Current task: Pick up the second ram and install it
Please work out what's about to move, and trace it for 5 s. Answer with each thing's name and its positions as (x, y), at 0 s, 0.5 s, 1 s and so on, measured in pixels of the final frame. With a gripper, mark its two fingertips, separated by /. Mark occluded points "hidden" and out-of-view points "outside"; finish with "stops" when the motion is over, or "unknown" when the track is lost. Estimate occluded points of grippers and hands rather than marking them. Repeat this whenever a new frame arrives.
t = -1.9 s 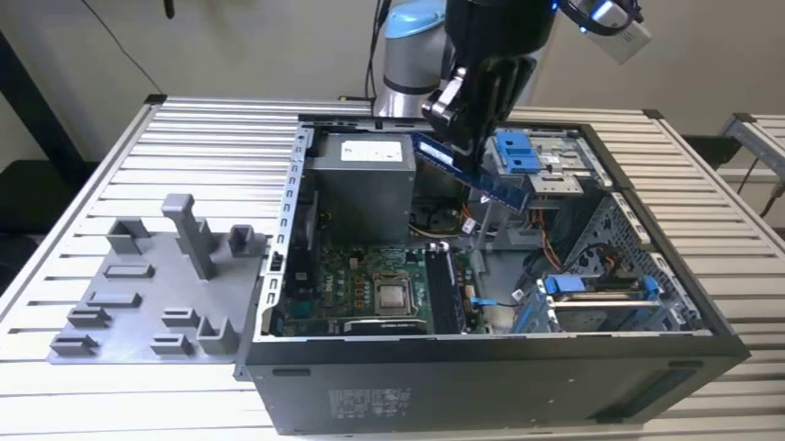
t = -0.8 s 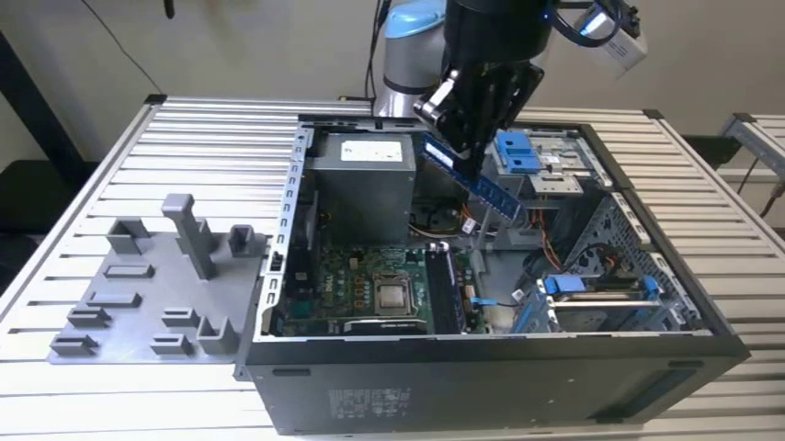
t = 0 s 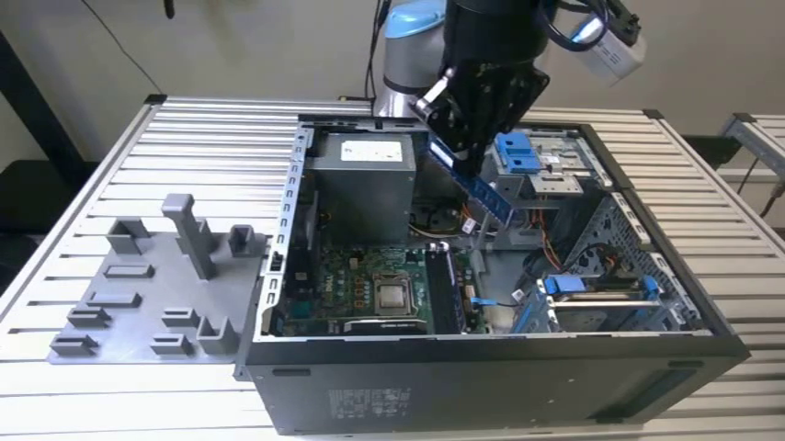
blue RAM stick: (470, 181) (470, 183) (470, 185) (470, 186) (469, 187) (469, 188) (469, 189) (468, 192) (467, 196) (466, 200) (466, 204)
gripper: (467, 172)/(464, 174) (467, 174)/(464, 175) (468, 175)/(465, 176) (468, 175)/(465, 176) (468, 175)/(465, 176) (468, 174)/(465, 175) (468, 175)/(465, 176) (469, 177)/(465, 177) (468, 180)/(465, 180) (467, 184)/(463, 184) (466, 188)/(462, 188)

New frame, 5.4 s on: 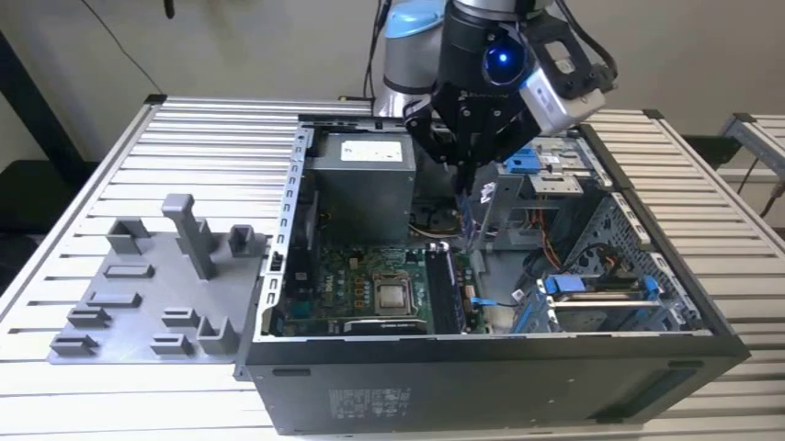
blue RAM stick: (465, 207) (463, 213) (461, 219) (459, 224) (457, 229) (455, 234) (452, 239) (450, 245) (448, 251) (448, 257) (447, 262)
gripper: (463, 189)/(460, 189) (461, 193)/(458, 193) (460, 200)/(456, 200) (458, 206)/(455, 206) (458, 208)/(454, 208) (455, 214)/(451, 214) (452, 221)/(448, 221) (450, 227)/(447, 227) (449, 234)/(446, 234) (449, 242)/(445, 242) (447, 248)/(444, 248)

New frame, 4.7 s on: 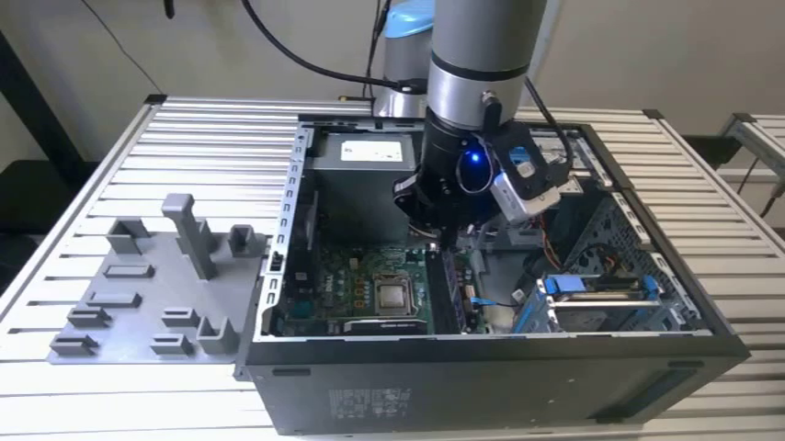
blue RAM stick: (448, 260) (446, 263) (446, 265) (446, 268) (446, 272) (446, 275) (445, 277) (445, 278) stops
gripper: (448, 244)/(445, 245) (447, 249)/(444, 249) (447, 250)/(444, 250) (448, 254)/(445, 254) (448, 258)/(445, 258) (447, 263)/(444, 263) (446, 264)/(443, 264) (445, 266)/(442, 266) (444, 269)/(441, 269) (445, 273)/(442, 273) (445, 277)/(442, 277)

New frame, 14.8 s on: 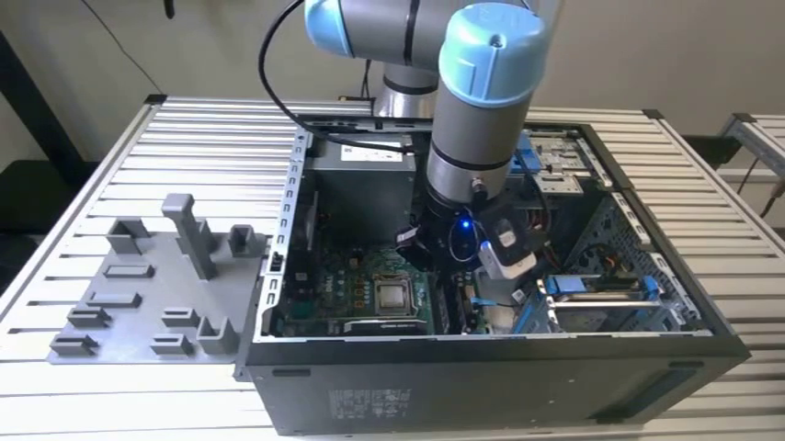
gripper: (443, 283)/(440, 283) (446, 284)/(437, 284) (448, 276)/(439, 276) (451, 265)/(442, 265) stops

